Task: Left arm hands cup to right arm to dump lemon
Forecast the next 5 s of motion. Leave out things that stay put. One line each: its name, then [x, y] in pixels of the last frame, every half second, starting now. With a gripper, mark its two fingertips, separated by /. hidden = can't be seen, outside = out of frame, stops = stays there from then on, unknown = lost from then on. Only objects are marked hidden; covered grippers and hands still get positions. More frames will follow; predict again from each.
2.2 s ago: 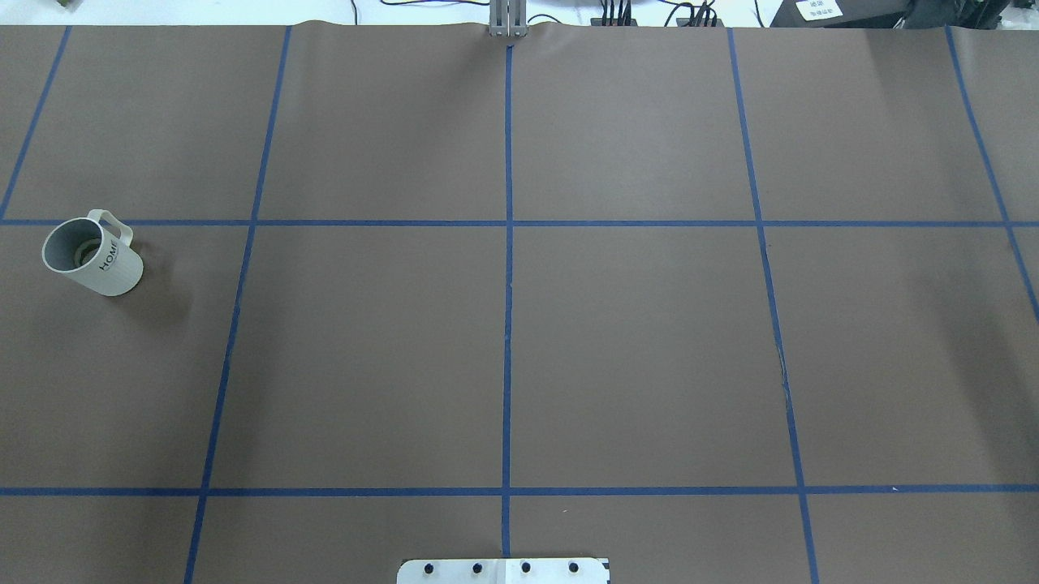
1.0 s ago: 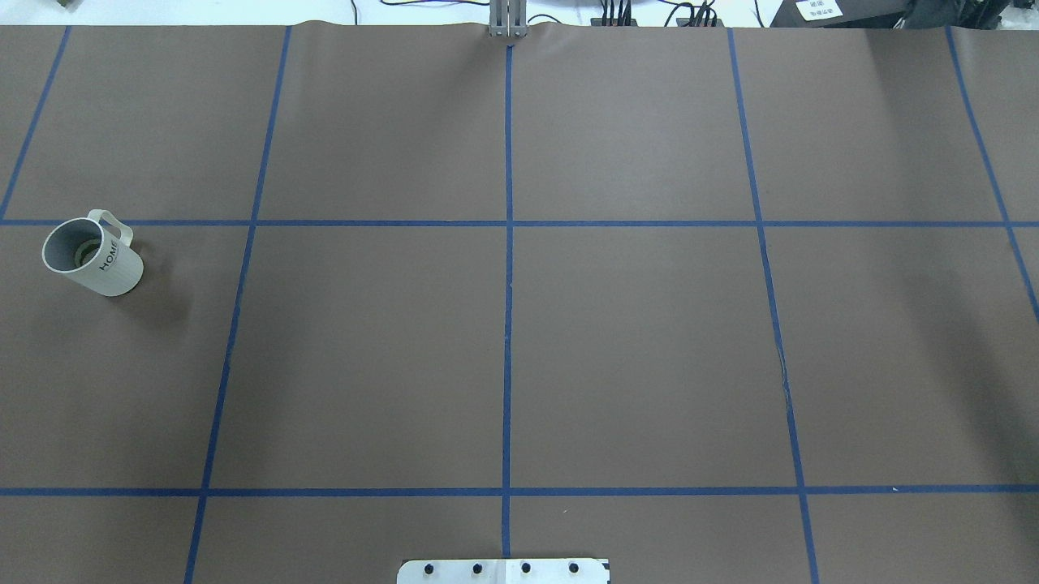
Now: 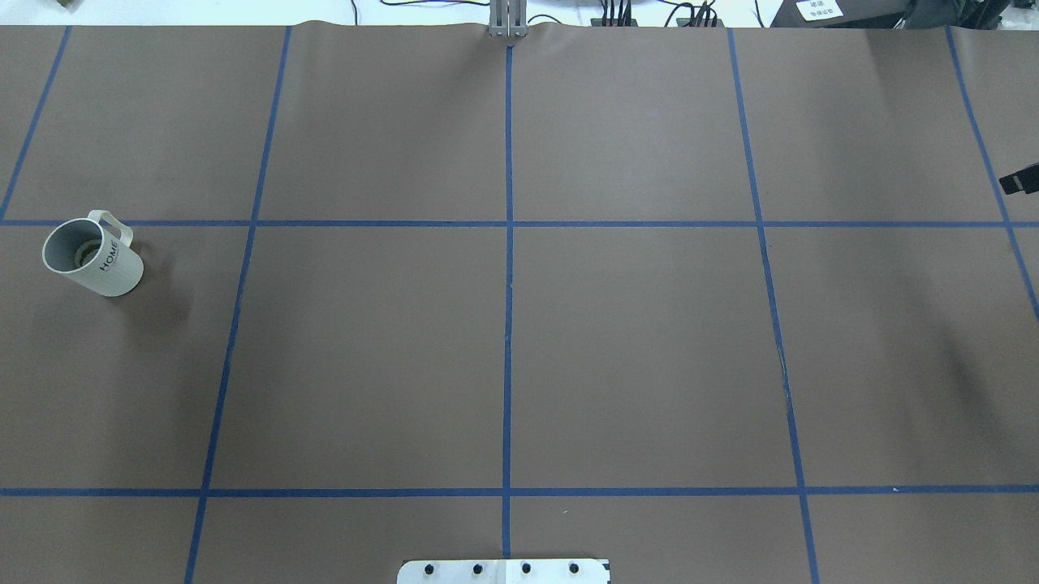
white mug: [94, 256] [94, 256] [94, 256] [96, 253] [100, 247] [114, 227] [174, 187] [256, 138] [338, 88] [396, 77] [433, 92]
robot's left gripper: outside outside/[48, 211] [17, 221]/[74, 227] [48, 231]/[75, 235] [63, 232]/[65, 232] [75, 222]/[77, 222] [108, 159]/[110, 159] [188, 98]/[190, 97] [290, 63]/[292, 62] [355, 75]/[357, 74] [394, 99]/[396, 97]
robot's right gripper: [1003, 186]/outside [929, 192]/[987, 167] [923, 194]/[980, 168] [922, 194]/[980, 169] [920, 192]/[978, 167] [868, 152]/[923, 122] [755, 125]/[808, 83] [651, 112]/[703, 64] [552, 129]/[600, 83] [480, 154]/[529, 109] [456, 170]/[506, 125]

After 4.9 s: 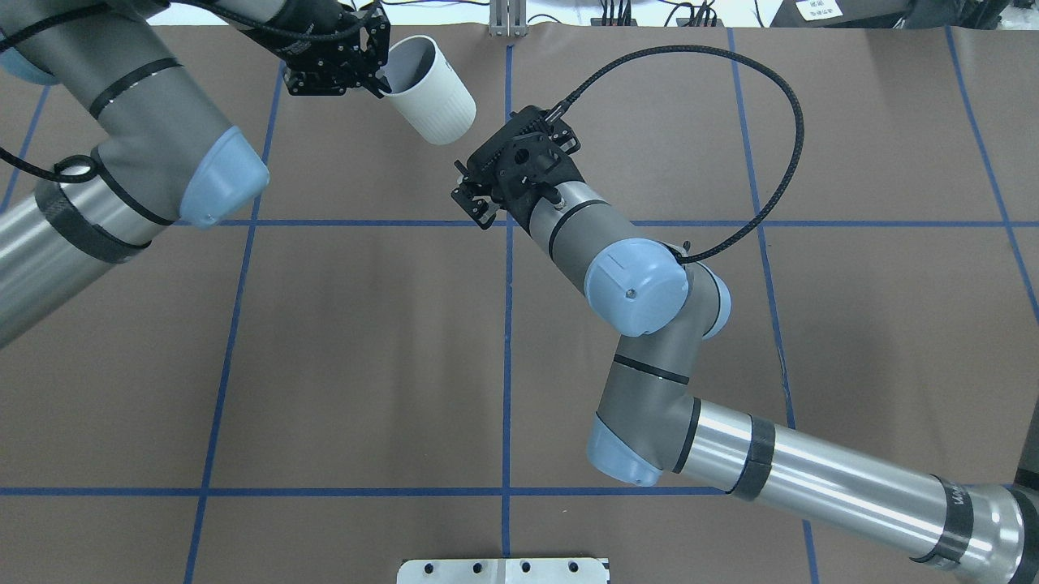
white mug: [429, 89] [450, 107] [458, 114] [464, 122] [471, 133] [480, 142] [485, 146] [488, 148] [492, 148] [521, 140] [600, 116]
robot's left gripper: [389, 95]/[392, 94] [407, 108]/[409, 107] [411, 112]/[413, 110] [417, 122]/[419, 120] [423, 131]/[425, 129] [433, 141]/[436, 140] [439, 148]/[442, 146] [441, 149]/[443, 147] [426, 155]/[453, 140] [339, 128]/[408, 97] [187, 112]/[260, 106]
robot's right gripper: [458, 168]/[508, 123] [451, 176]/[503, 130] [453, 180]/[506, 133] [453, 181]/[506, 134] [457, 180]/[510, 132] [462, 175]/[516, 129] [462, 176]/[516, 129] [463, 175]/[514, 132] [464, 173]/[513, 132] [489, 174]/[542, 140] [560, 145]/[619, 119]

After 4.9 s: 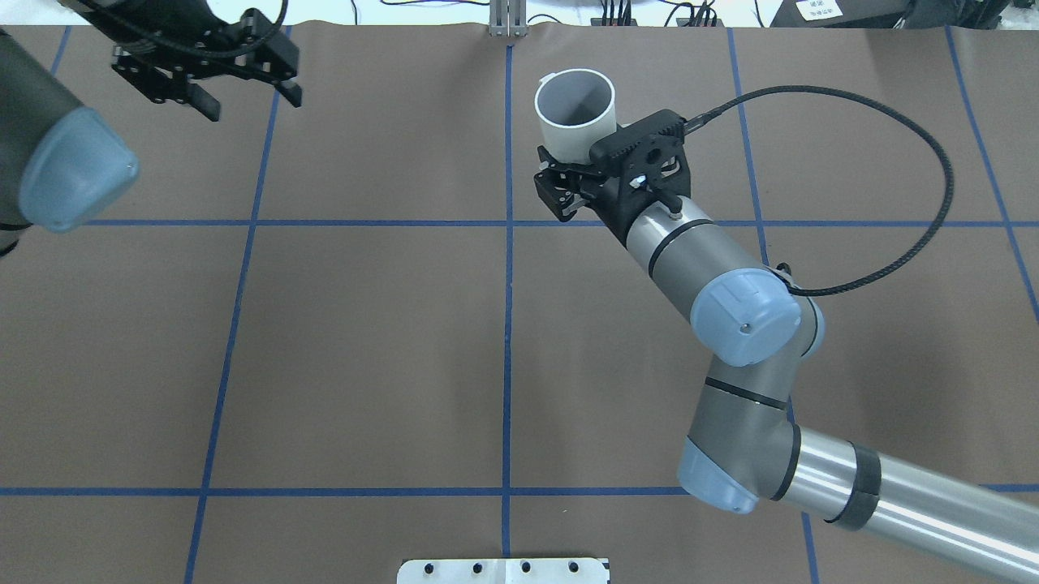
white mug: [578, 120] [697, 107] [825, 125] [956, 162] [1029, 185] hidden hidden hidden hidden hidden hidden
robot's left gripper: [222, 114]/[296, 102] [20, 105]/[89, 123] outside outside outside outside outside outside outside outside outside
robot's right gripper: [544, 152]/[602, 124] [651, 136]/[713, 115] [771, 152]/[831, 138] [909, 174]/[954, 172] [1020, 194]/outside outside outside outside outside outside outside

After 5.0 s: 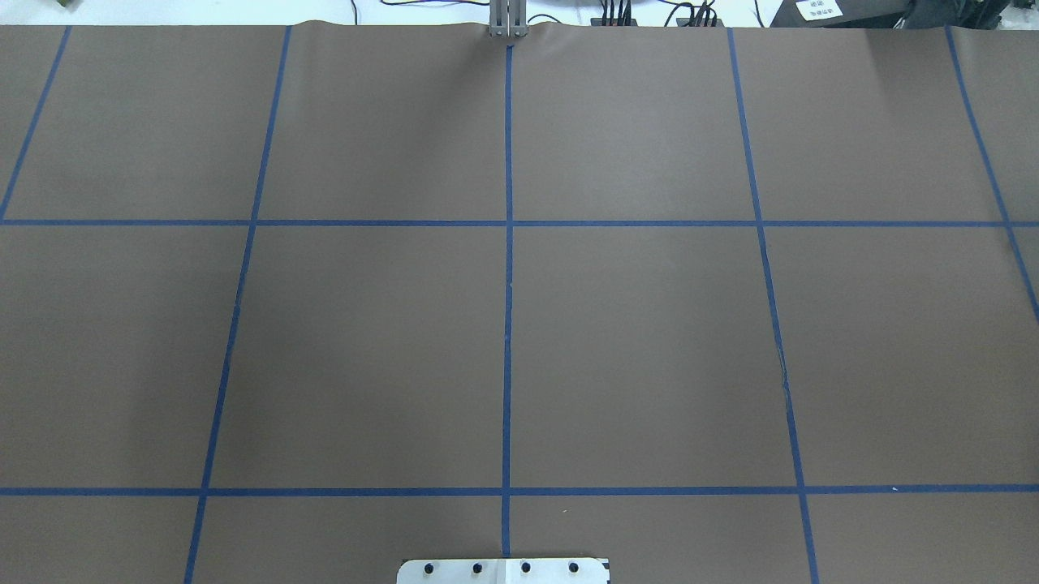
robot's right gripper: outside outside outside outside outside outside outside outside outside outside [1037, 164]/outside

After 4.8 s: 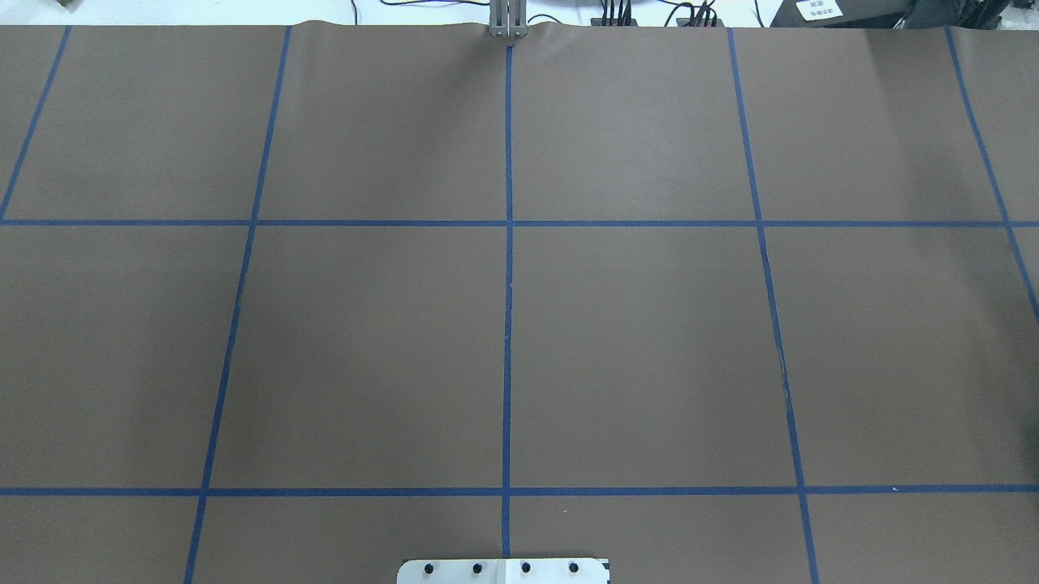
white mug: hidden hidden hidden [660, 67] [591, 84] [567, 104] [555, 125] [547, 132] stops
robot's left gripper: outside outside/[41, 104] [137, 113]/[205, 114] [275, 111]/[345, 94] [393, 103]/[457, 70] [432, 110]/[495, 70] [450, 122]/[512, 79] [476, 137]/[525, 105] [485, 143]/[522, 120] [493, 141]/[518, 126] [496, 141]/[515, 130]
robot's right gripper: outside [971, 121]/[1028, 99] [787, 81]/[842, 54] [616, 93]/[673, 66] [558, 106]/[615, 80] [544, 126]/[601, 101] [538, 148]/[592, 118] [531, 153]/[584, 122] stops

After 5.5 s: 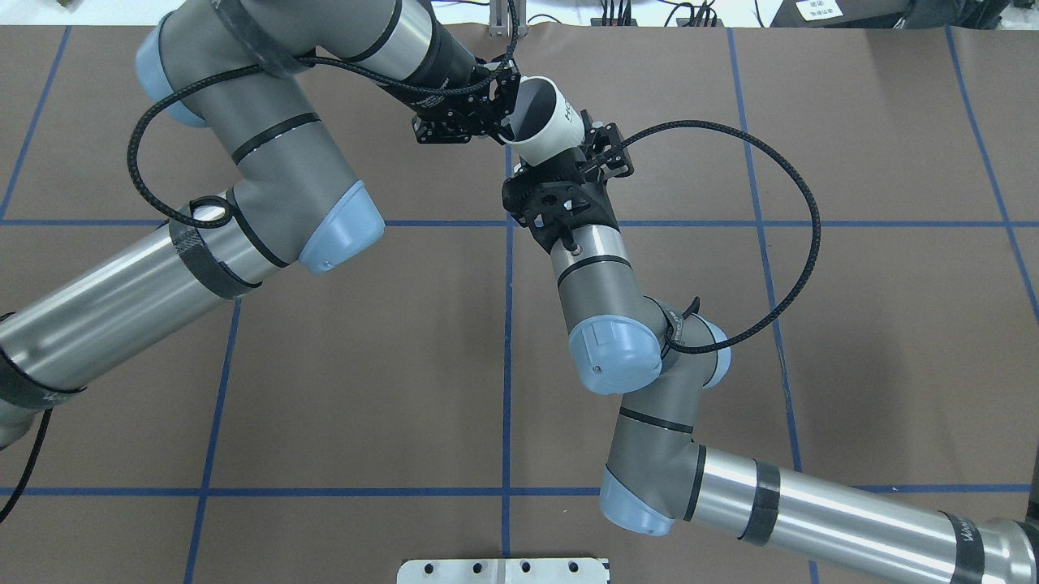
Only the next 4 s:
white mug: [545, 127] [545, 127] [545, 128] [541, 125] [529, 122] [487, 119] [422, 122] [328, 154] [209, 201]
robot's left gripper: [503, 137]/[508, 134] [503, 136]/[506, 134] [504, 135]/[506, 134] [502, 134]/[505, 132] [488, 129]/[491, 128] [452, 125]/[455, 124] [386, 123]/[389, 121] [293, 153]/[295, 152] [169, 198]/[171, 198]
robot's right gripper: [526, 147]/[582, 116] [527, 153]/[589, 119] [520, 181]/[583, 146] [516, 219]/[586, 181] [531, 198]/[604, 162] [577, 120]/[649, 83] [671, 58]/[742, 27] [770, 61]/[840, 41] [845, 69]/[914, 62]

